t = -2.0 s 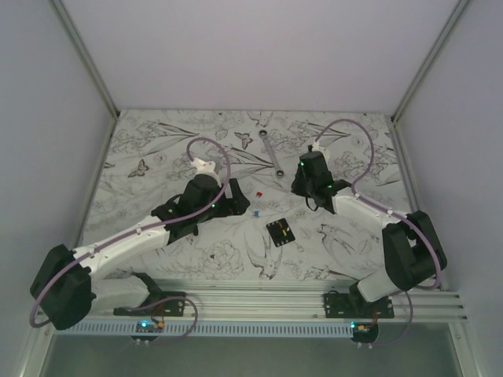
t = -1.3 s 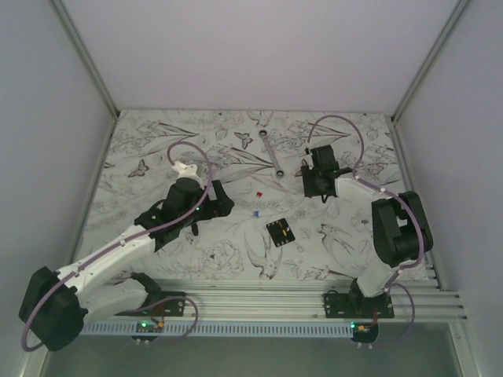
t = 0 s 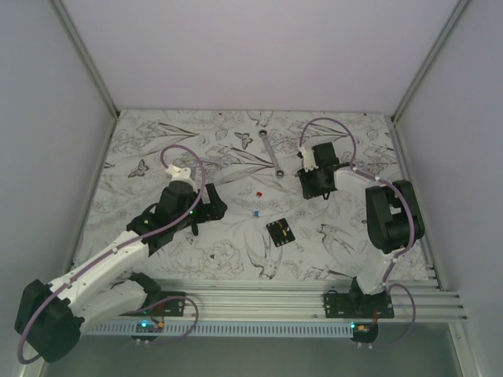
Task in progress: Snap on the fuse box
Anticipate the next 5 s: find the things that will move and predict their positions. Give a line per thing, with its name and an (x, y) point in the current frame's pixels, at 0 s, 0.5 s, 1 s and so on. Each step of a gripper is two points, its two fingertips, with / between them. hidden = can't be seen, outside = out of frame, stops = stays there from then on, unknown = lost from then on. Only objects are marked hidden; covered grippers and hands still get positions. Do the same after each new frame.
robot's left gripper: (200, 209)/(226, 205) (200, 209)/(225, 205) (200, 209)/(225, 205) (200, 209)/(225, 205) (205, 212)/(229, 208) (220, 201)/(242, 197) (214, 207)/(237, 202) (212, 207)/(236, 202) stops
robot's right gripper: (304, 197)/(312, 194) (306, 198)/(313, 197) (305, 198)/(312, 197) (304, 196)/(310, 195) (303, 204)/(307, 203) (289, 202)/(295, 200) (288, 217)/(298, 215) (288, 219)/(297, 218) (289, 220)/(297, 219) (290, 219)/(301, 217) (289, 217)/(302, 211)

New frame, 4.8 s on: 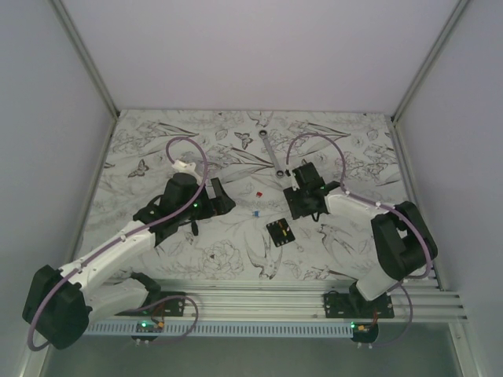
robot's left gripper: (211, 208)/(234, 203) (210, 209)/(233, 204) (210, 209)/(233, 205) (210, 209)/(233, 205) (210, 209)/(233, 205) (210, 209)/(233, 205) (210, 210)/(234, 205) (215, 211)/(238, 206) (234, 205)/(251, 198) (249, 202)/(258, 196) (256, 201)/(262, 197)
robot's right gripper: (293, 215)/(306, 210) (287, 220)/(299, 213) (286, 218)/(297, 211) (286, 222)/(295, 215) (289, 222)/(298, 217) (287, 219)/(296, 217) (290, 219)/(295, 218) (292, 221)/(296, 220) (275, 209)/(279, 208) (265, 206)/(268, 203) (261, 206)/(264, 203)

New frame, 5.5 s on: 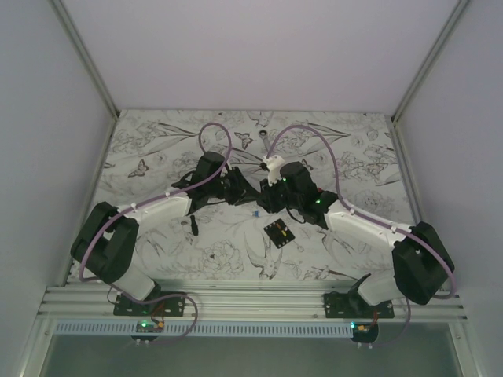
small red fuse: hidden hidden hidden (253, 203) (250, 199) (246, 194) (243, 190) (244, 189) (241, 193) hidden hidden
robot's left gripper: (258, 198)/(261, 196) (258, 198)/(260, 196) (258, 198)/(259, 198) (252, 201)/(252, 201) (246, 190)/(246, 190) (241, 186)/(241, 185) (241, 187)/(241, 187) (242, 187)/(242, 187) (237, 193)/(241, 190) (205, 207)/(221, 201) (188, 216)/(212, 212)
robot's right gripper: (258, 202)/(261, 199) (256, 201)/(260, 198) (256, 200)/(259, 198) (255, 198)/(261, 195) (250, 198)/(254, 196) (243, 194)/(246, 193) (242, 193)/(244, 192) (242, 192)/(243, 192) (240, 196)/(240, 196) (258, 213)/(258, 213) (271, 223)/(271, 223)

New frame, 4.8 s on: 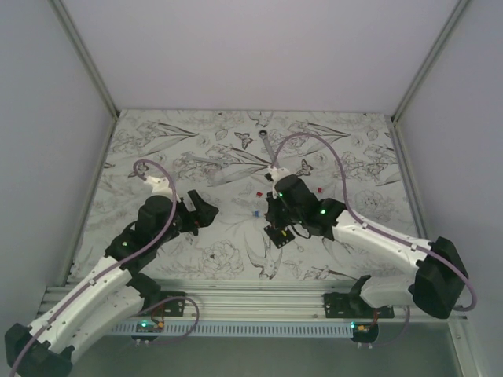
robot's left gripper: (193, 213)/(216, 208) (182, 217)/(208, 212) (177, 218)/(203, 212) stops
robot's right gripper: (268, 218)/(268, 218) (275, 230)/(275, 230) stops

